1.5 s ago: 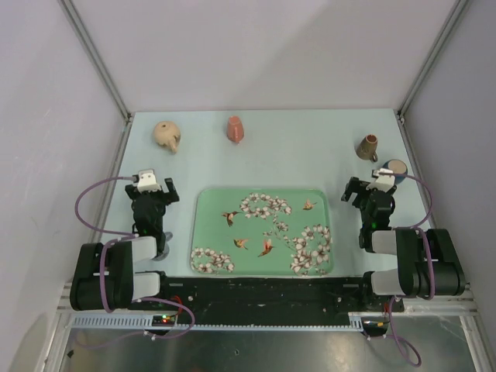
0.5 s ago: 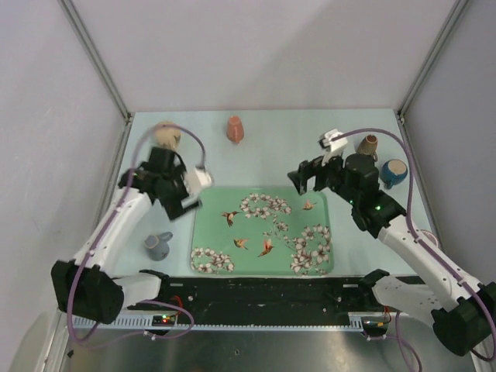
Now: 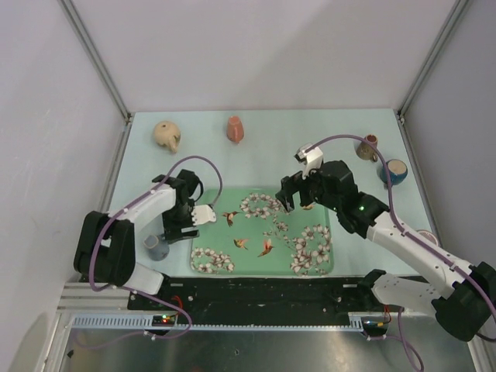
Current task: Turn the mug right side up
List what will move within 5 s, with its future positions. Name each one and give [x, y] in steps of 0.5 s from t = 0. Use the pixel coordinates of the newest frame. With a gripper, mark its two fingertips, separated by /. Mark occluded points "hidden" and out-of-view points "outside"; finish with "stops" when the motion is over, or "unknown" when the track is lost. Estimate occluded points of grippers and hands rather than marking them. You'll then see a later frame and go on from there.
gray mug: [157, 246] [180, 213] [202, 180] [229, 171] [266, 184] [302, 197] [313, 201] stops
robot's left gripper: [167, 222]/[170, 243] [170, 223]/[170, 223] [206, 145]/[206, 145] [225, 149]/[225, 149] [185, 130]/[211, 145] [173, 143]/[198, 158] [175, 149]/[184, 174] [177, 142]/[168, 163] [169, 132]/[161, 151] [174, 139]/[168, 154] [173, 149]/[173, 149]
robot's right gripper: [277, 195]/[299, 180] [273, 196]/[295, 182] [244, 181]/[259, 172] [222, 173]/[224, 171] [271, 181]/[272, 181] [305, 205]/[306, 204] [296, 208]/[311, 203] [287, 198]/[313, 192] [292, 197]/[318, 192] stops

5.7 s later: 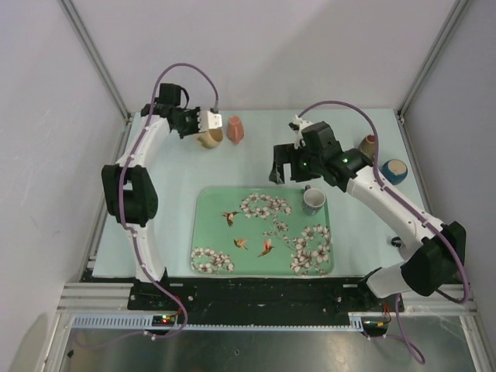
round beige mug: [209, 136] [207, 145] [199, 151] [190, 160] [194, 148] [197, 132] [189, 138] [183, 149] [179, 153] [183, 151] [187, 147]
robot's left gripper: [199, 129]/[199, 129] [205, 116]/[207, 119] [193, 125]/[199, 135] [193, 134]/[198, 145] [166, 129]/[177, 148] [169, 118]/[183, 136] [175, 108]/[191, 123] [179, 124]/[193, 137] [173, 129]/[187, 142] [166, 132]/[184, 139] [183, 141]/[194, 147]
robot's right gripper: [271, 178]/[295, 174] [242, 167]/[263, 162] [247, 167]/[268, 161] [254, 170]/[276, 164] [256, 175]/[277, 168] [254, 180]/[276, 173] [255, 181]/[277, 174] [257, 185]/[279, 177] [258, 186]/[280, 178] [259, 189]/[280, 181] [259, 190]/[282, 182]

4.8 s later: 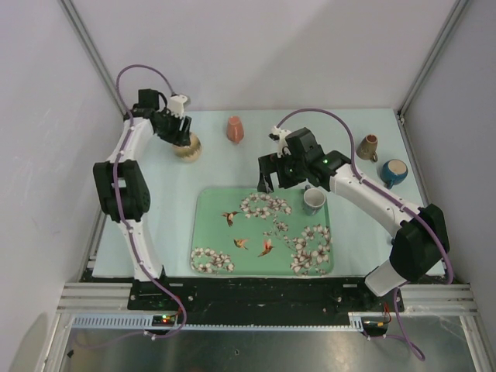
round beige mug: [187, 146] [188, 147] [187, 147] [232, 155] [258, 179] [267, 196] [270, 202] stops
robot's left gripper: [178, 139]/[190, 144] [191, 142]/[200, 148] [198, 154]/[198, 154] [229, 157]/[229, 157] [271, 219]/[271, 219] [273, 209]/[271, 224] [261, 135]/[272, 152] [224, 126]/[244, 130] [225, 122]/[239, 124] [230, 132]/[238, 133] [228, 131]/[230, 131]
robot's right gripper: [259, 189]/[281, 182] [260, 191]/[282, 183] [260, 191]/[283, 183] [299, 166]/[325, 167] [320, 175]/[346, 178] [325, 181]/[351, 184] [323, 182]/[348, 186] [316, 179]/[341, 184] [317, 178]/[342, 183] [319, 176]/[344, 182] [322, 173]/[347, 179]

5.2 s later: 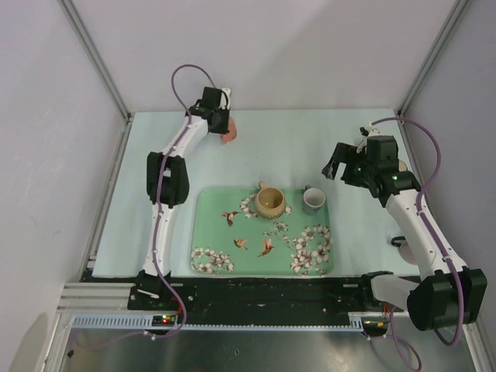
salmon mug: [228, 129] [224, 139] [223, 149] [228, 146] [246, 121] [262, 112] [263, 127] [230, 183] [224, 201] stops
robot's left gripper: [225, 132]/[226, 132] [219, 149]/[221, 149] [214, 155]/[223, 156] [223, 155]/[223, 155] [240, 123]/[240, 123] [259, 128]/[260, 128] [228, 123]/[242, 120] [137, 135]/[161, 128] [131, 146]/[157, 141] [136, 143]/[164, 142] [142, 141]/[170, 142]
robot's right gripper: [324, 171]/[349, 177] [325, 170]/[350, 176] [326, 171]/[351, 177] [327, 170]/[352, 176] [278, 140]/[293, 145] [271, 111]/[274, 118] [264, 123]/[265, 123] [210, 188]/[211, 187] [222, 212]/[223, 211] [211, 218]/[226, 198] [307, 134]/[332, 126]

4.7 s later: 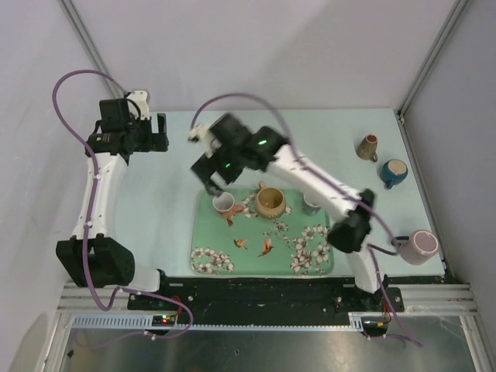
brown mug: [367, 147] [367, 147] [367, 147] [367, 145] [365, 136] [303, 106] [246, 94] [239, 95] [232, 95] [229, 111] [224, 155]
robot's left gripper: [139, 142]/[167, 143] [144, 140]/[172, 142] [142, 144]/[170, 147] [142, 146]/[170, 153] [155, 142]/[181, 152] [198, 109]/[215, 121] [212, 95]/[220, 115] [208, 91]/[217, 109] [219, 103]/[223, 119] [222, 107]/[224, 117] [224, 118]/[224, 119]
robot's right gripper: [211, 192]/[228, 171] [344, 150]/[369, 147] [369, 163]/[387, 160] [369, 159]/[379, 156] [370, 153]/[371, 153] [300, 90]/[301, 90] [222, 126]/[223, 125] [228, 119]/[229, 118] [220, 115]/[220, 114] [215, 119]/[216, 118] [224, 136]/[235, 123]

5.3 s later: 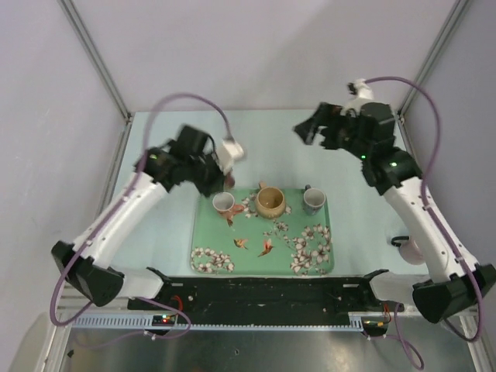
brown mug: [222, 179] [215, 236] hidden [216, 232] stops
blue mug: hidden [395, 173] [395, 173] [395, 173] hidden hidden [356, 111] [281, 112] [245, 118] [247, 141] [251, 174]
robot's left gripper: [222, 188]/[222, 189] [215, 246]/[215, 247] [215, 234]/[216, 250] [221, 202]/[225, 223] [215, 201]/[220, 221] [210, 187]/[219, 209] [216, 124]/[235, 150] [240, 113]/[251, 141] [248, 122]/[251, 131] [255, 135]/[255, 136] [251, 231]/[251, 232]
robot's right gripper: [294, 128]/[318, 130] [381, 169]/[406, 185] [391, 177]/[415, 191] [388, 187]/[404, 193] [392, 185]/[400, 187] [396, 180]/[399, 181] [354, 113]/[357, 113] [257, 146]/[257, 145] [232, 149]/[232, 148] [240, 154]/[251, 141] [375, 173]/[405, 188]

